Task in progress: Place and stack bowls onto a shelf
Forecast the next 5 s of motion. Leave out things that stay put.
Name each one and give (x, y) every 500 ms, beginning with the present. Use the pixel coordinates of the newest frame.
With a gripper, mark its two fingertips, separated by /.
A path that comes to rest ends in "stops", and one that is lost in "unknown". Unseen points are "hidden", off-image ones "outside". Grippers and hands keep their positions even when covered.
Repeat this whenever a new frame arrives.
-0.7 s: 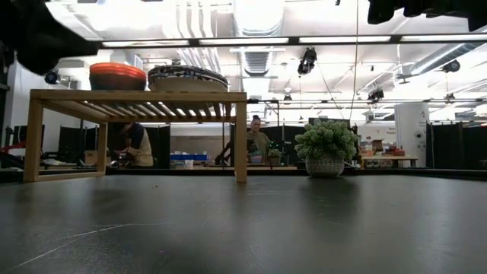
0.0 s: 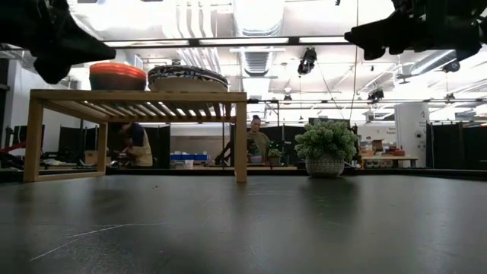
left gripper: (114, 56)/(115, 51) (144, 51)/(145, 45) (136, 45)/(137, 40) (112, 47)/(114, 42) (97, 60)/(99, 55) (110, 71)/(111, 66) (117, 78)/(119, 73) stops
right gripper: (345, 36)/(352, 30) (346, 39)/(353, 32) (349, 47)/(357, 40) (352, 52)/(361, 45) (353, 52)/(363, 44) outside (409, 6)/(422, 1) (402, 26)/(413, 19) (394, 47)/(405, 37) stops

